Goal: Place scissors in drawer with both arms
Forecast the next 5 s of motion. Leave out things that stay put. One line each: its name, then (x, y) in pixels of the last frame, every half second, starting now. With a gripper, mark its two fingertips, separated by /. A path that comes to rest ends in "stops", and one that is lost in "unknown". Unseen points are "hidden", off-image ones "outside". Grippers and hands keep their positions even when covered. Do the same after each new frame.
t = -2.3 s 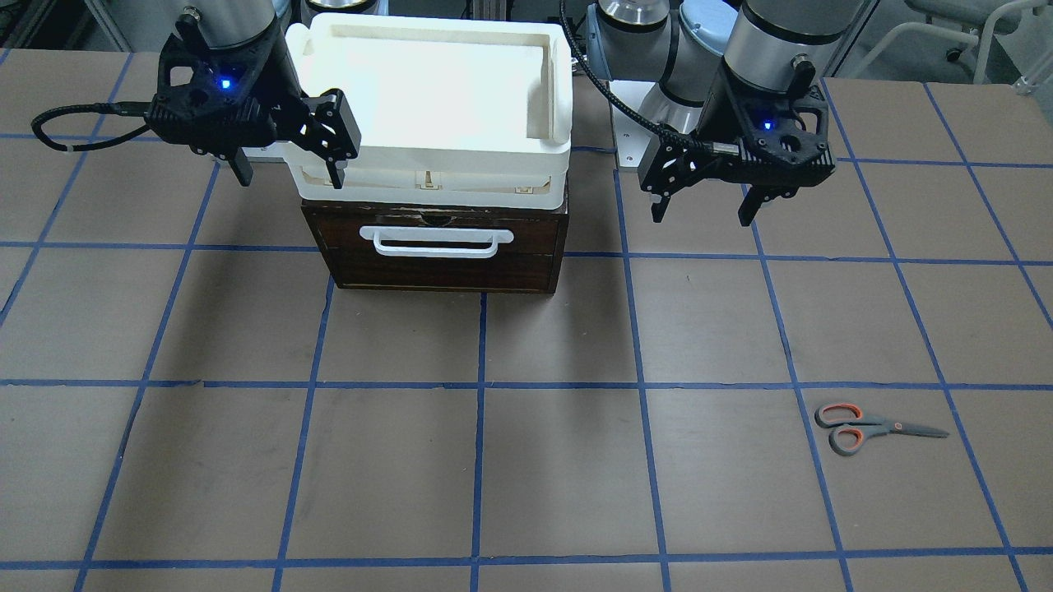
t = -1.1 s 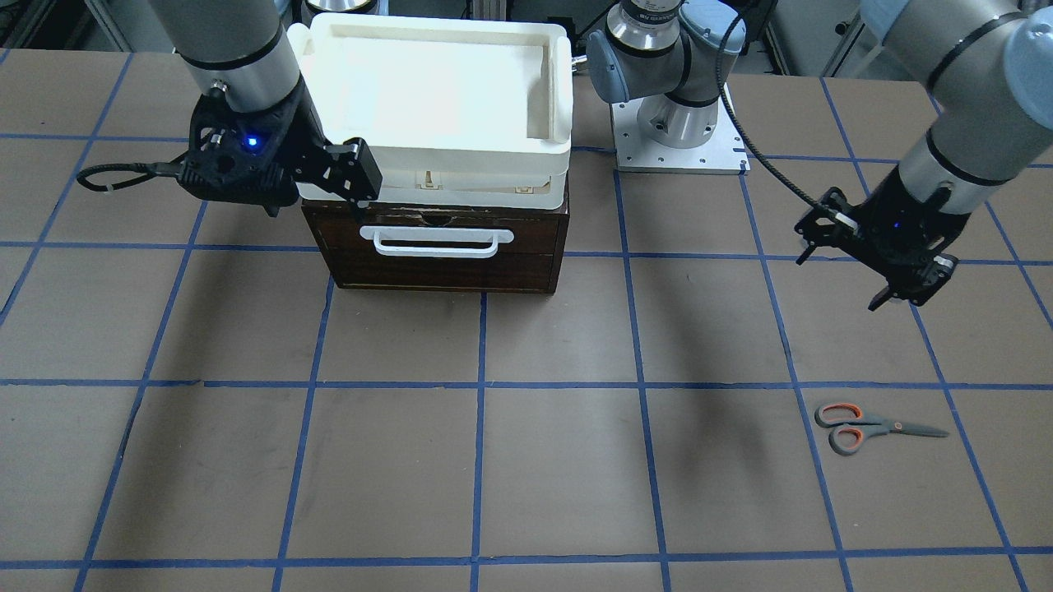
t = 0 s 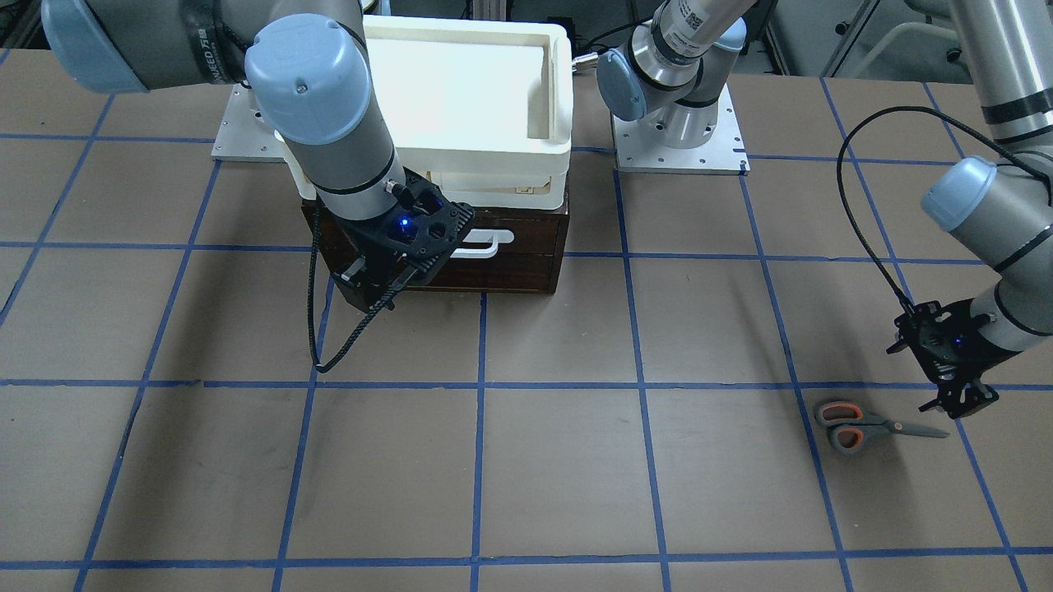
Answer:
robot's left gripper: (921, 407)/(890, 354) (904, 435)/(883, 386) (890, 443)/(877, 402) (884, 446)/(871, 403) (876, 438)/(869, 410) (875, 434)/(869, 414) (881, 433)/(877, 419) (880, 422)/(879, 422) (877, 433)/(872, 414) (880, 445)/(868, 405) (878, 442)/(869, 410)
robot's right gripper: (430, 246)/(386, 298) (445, 238)/(416, 299) (424, 240)/(409, 307) (413, 244)/(411, 310) (416, 244)/(418, 309) (425, 240)/(429, 302) (428, 236)/(432, 297) stops

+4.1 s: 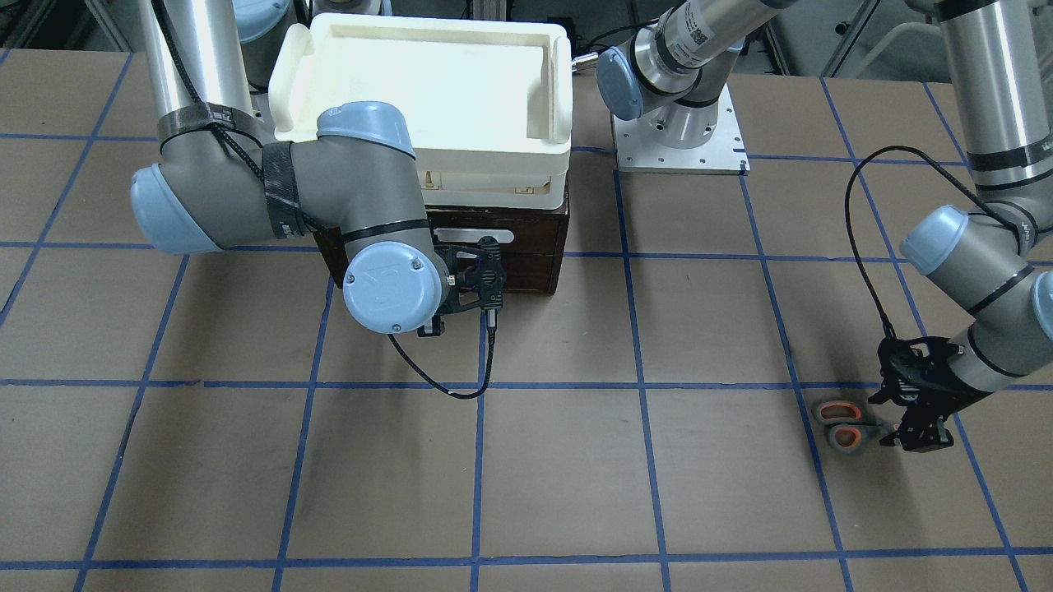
orange-handled scissors: (870, 426) (870, 426) (870, 426) (874, 425) (877, 425) (877, 422) (866, 413) (851, 402) (834, 392) (822, 388) (811, 384)
wooden drawer with white handle: (436, 240) (436, 240) (436, 240) (438, 243) (440, 247) (441, 251) (441, 255) (440, 260) (439, 264) (437, 268) (436, 273)
robot's left gripper: (880, 440)/(870, 408) (877, 444)/(867, 406) (879, 443)/(870, 412) (876, 437)/(870, 419) (883, 437)/(877, 419) (889, 436)/(883, 418) (880, 427)/(875, 408) (864, 417)/(859, 398) (843, 406)/(839, 386) (830, 399)/(825, 379) (823, 400)/(819, 379)
robot's right gripper: (428, 237)/(431, 295) (426, 241)/(429, 293) (427, 245)/(430, 295) (428, 256)/(431, 306) (430, 271)/(433, 322) (432, 282)/(435, 333) (433, 293)/(436, 344) (432, 303)/(435, 356) (432, 314)/(434, 367) (429, 322)/(432, 376) (427, 334)/(430, 388)

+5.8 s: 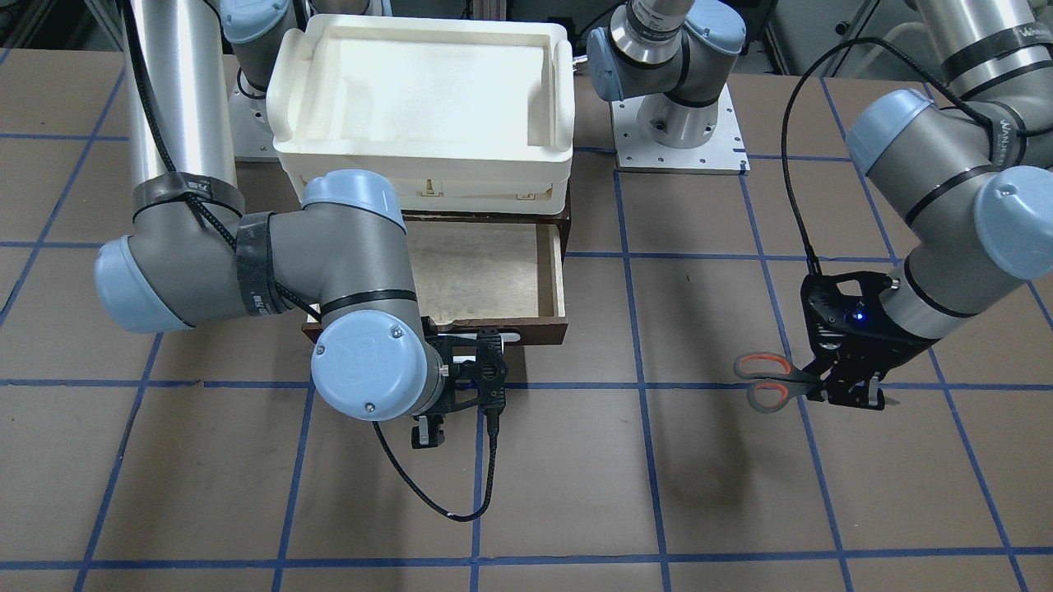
orange-handled scissors: (793, 381) (793, 380) (793, 378) (768, 370) (720, 359) (671, 346) (586, 322) (515, 296) (466, 270) (451, 268) (441, 272)
robot's left gripper: (810, 397)/(806, 376) (809, 395)/(805, 375) (810, 392)/(806, 371) (808, 389)/(803, 369) (765, 375)/(760, 354) (689, 356)/(682, 335) (606, 332)/(599, 311) (530, 299)/(524, 280) (484, 276)/(479, 258) (466, 272)/(462, 254) (454, 280)/(451, 262)
robot's right gripper: (430, 349)/(432, 404) (428, 357)/(431, 413) (419, 356)/(420, 417) (416, 351)/(417, 420) (408, 346)/(408, 419) (371, 296)/(360, 372) (333, 231)/(290, 299) (333, 194)/(259, 241) (330, 180)/(239, 199) (311, 183)/(214, 185) (316, 183)/(220, 186)

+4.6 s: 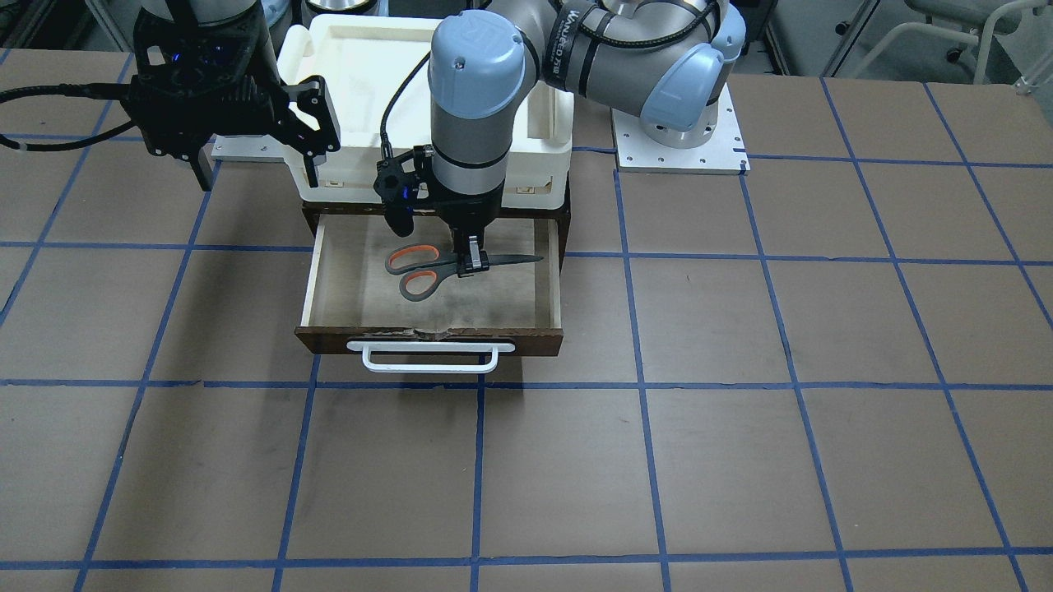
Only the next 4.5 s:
orange-handled scissors: (449, 268) (440, 273) (435, 278) (435, 283) stops
robot's left gripper: (464, 272)/(460, 254) (453, 280)/(450, 263) (448, 279)/(445, 261) (462, 293)/(454, 251) (562, 305)/(538, 262) (713, 291)/(666, 254) (765, 243)/(693, 225) (767, 214)/(685, 207) stops
robot's right gripper: (311, 183)/(214, 185) (317, 184)/(221, 186) (295, 199)/(198, 200) (277, 218)/(183, 216) (279, 221)/(187, 220) (283, 222)/(193, 221) (292, 219)/(204, 219) stops

